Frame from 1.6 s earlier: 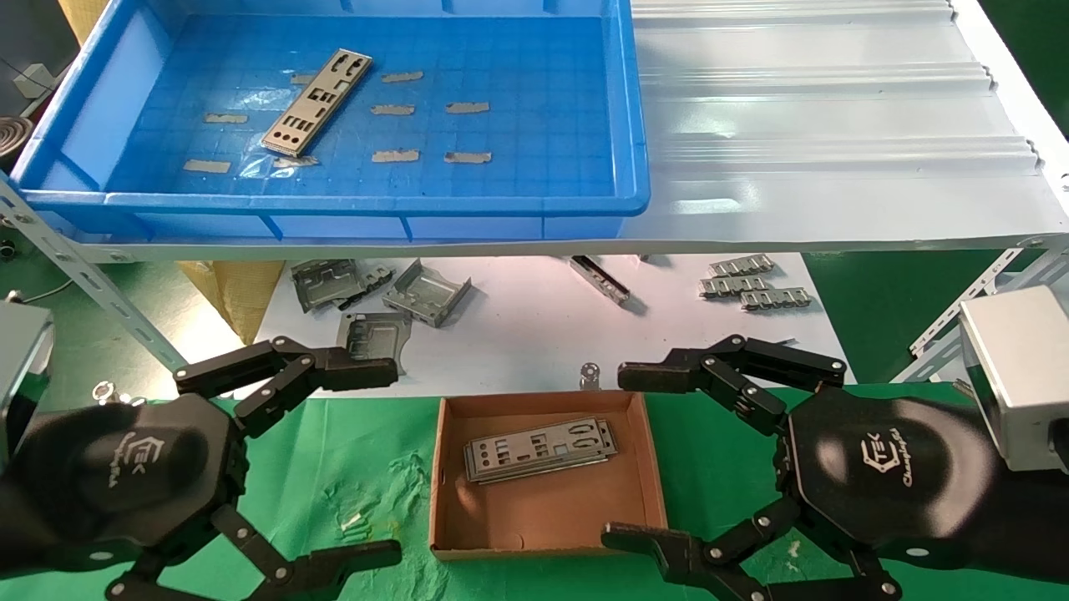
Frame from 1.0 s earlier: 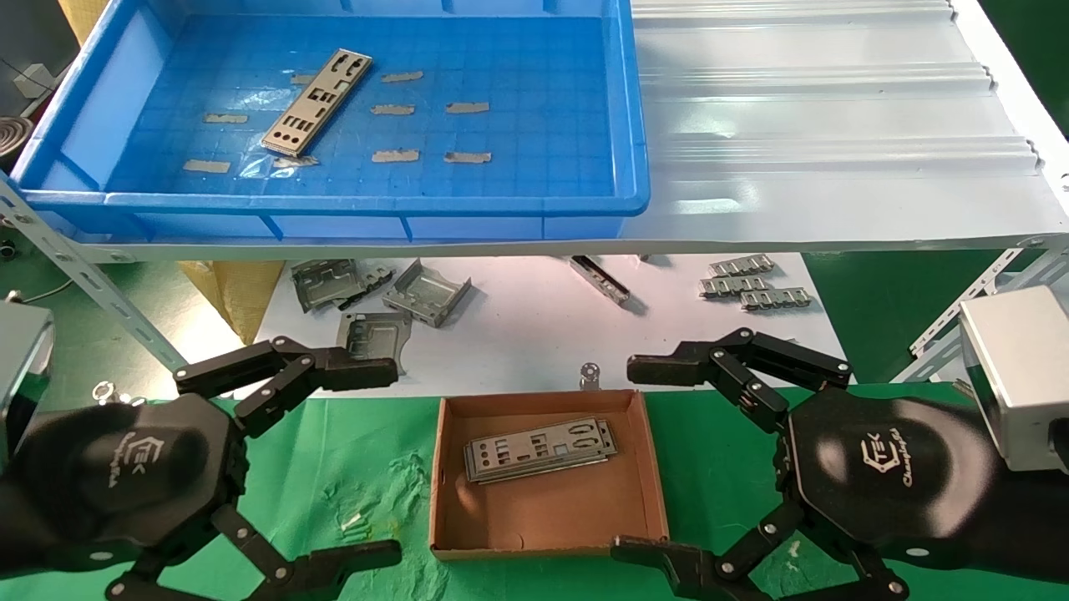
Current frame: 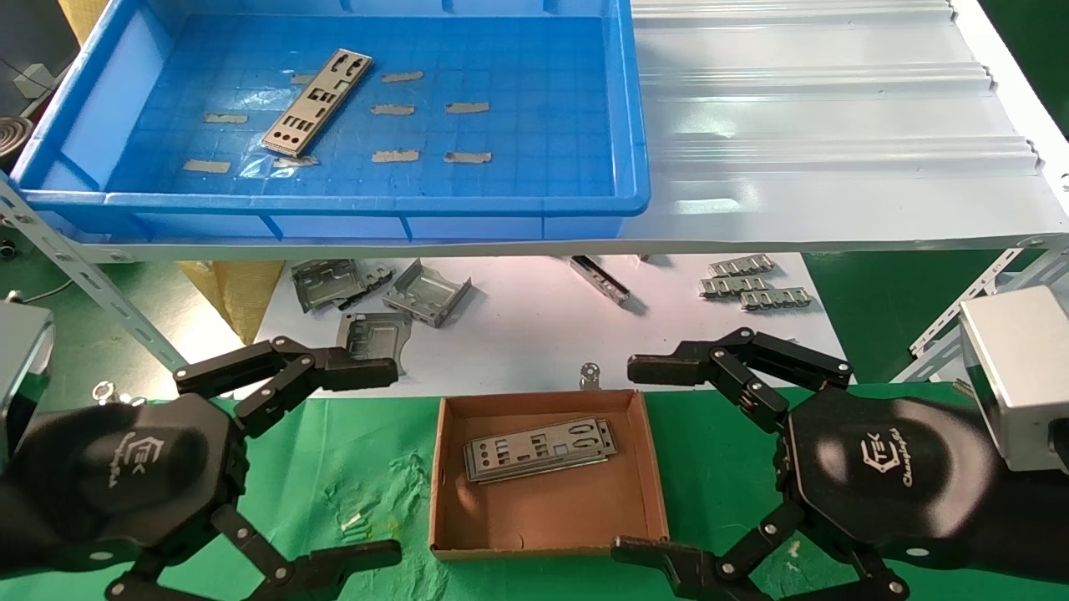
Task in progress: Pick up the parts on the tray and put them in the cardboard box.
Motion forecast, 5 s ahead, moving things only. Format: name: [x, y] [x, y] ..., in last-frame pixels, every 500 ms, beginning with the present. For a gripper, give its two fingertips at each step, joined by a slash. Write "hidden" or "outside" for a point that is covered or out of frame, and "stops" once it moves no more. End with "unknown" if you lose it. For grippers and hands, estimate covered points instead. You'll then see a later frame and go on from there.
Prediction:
robot's left gripper: [377, 526]/[377, 380] [377, 526]/[377, 380] [377, 526]/[377, 380] [377, 526]/[377, 380] [377, 526]/[377, 380] [377, 526]/[377, 380] [382, 517]/[381, 372] [430, 281]/[403, 185] [405, 78]/[354, 26] [368, 58]/[308, 23] [364, 71]/[304, 40]
robot's right gripper: [623, 556]/[629, 373] [623, 555]/[629, 373] [616, 543]/[622, 379] [599, 506]/[605, 404] [592, 467]/[594, 435] [591, 455]/[592, 446] [591, 455]/[592, 446] [591, 455]/[592, 446] [591, 462]/[593, 439] [596, 494]/[601, 412] [612, 536]/[619, 384]

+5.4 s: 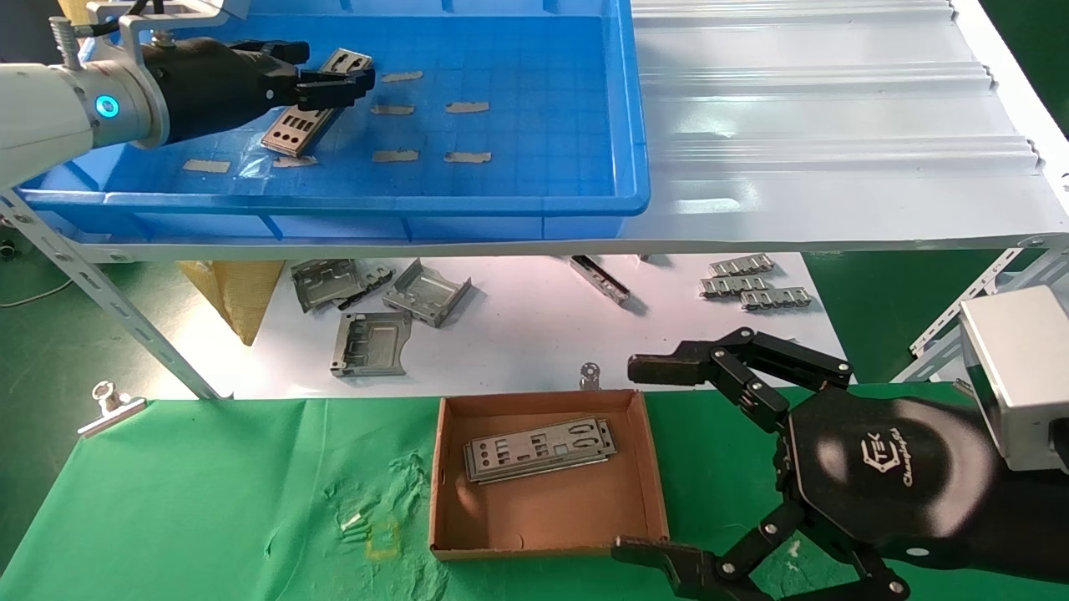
robot's left gripper: [361, 70]/[304, 42] [354, 63]/[312, 41] [342, 52]/[326, 44] [332, 34]/[327, 32] [332, 51]/[316, 42] [333, 63]/[294, 43] [332, 63]/[292, 46] [328, 64]/[309, 55] [330, 57]/[323, 54] [337, 55]/[319, 43] [352, 76]/[311, 52]

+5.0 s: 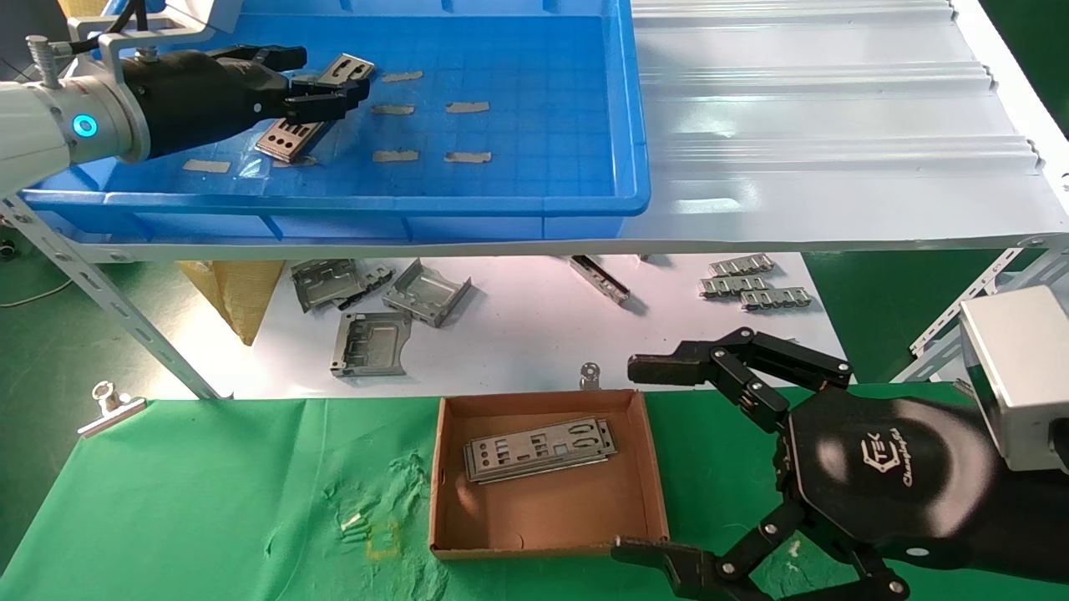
metal I/O shield plate with round holes: [316, 105] [316, 105] [316, 105] [327, 58] [453, 130] [534, 392] [534, 432] [533, 448] stops
robot's left gripper: [352, 76]/[311, 52] [356, 81]/[310, 54] [352, 75]/[323, 58] [361, 29]/[338, 14] [481, 76]/[466, 50] [561, 336]/[558, 304] [569, 445]/[566, 418] [576, 443]/[570, 412] [591, 456]/[579, 402] [581, 457]/[563, 385] [539, 423]/[517, 347]

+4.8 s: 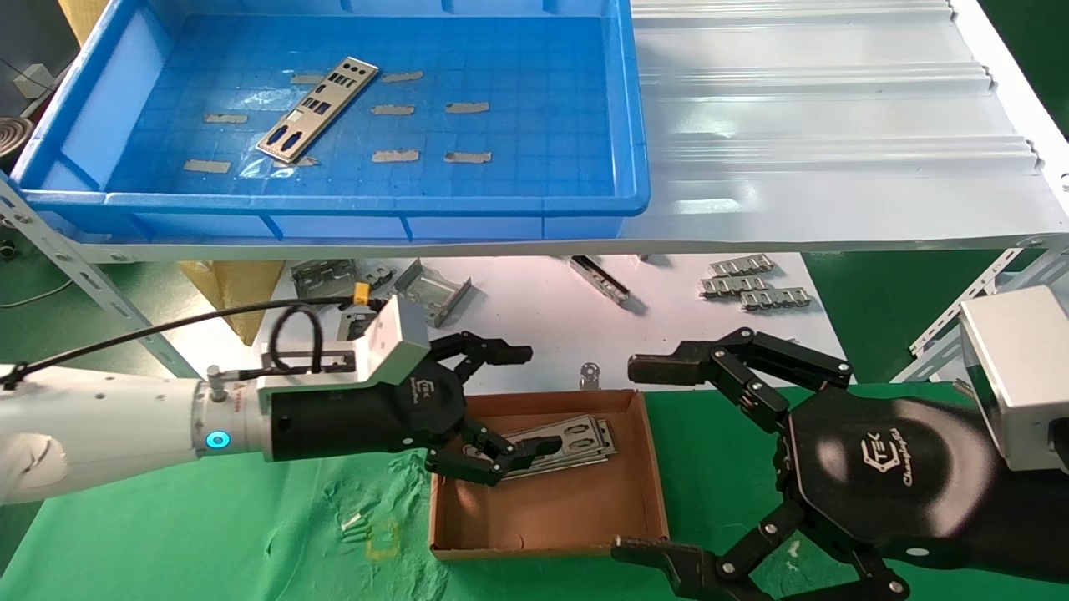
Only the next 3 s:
robot's left gripper: [558, 436]/[537, 361] [507, 411]/[485, 331] [449, 420]/[431, 325] [392, 493]/[386, 361] [372, 542]/[374, 389] [376, 530]/[377, 382] [377, 526]/[377, 380]

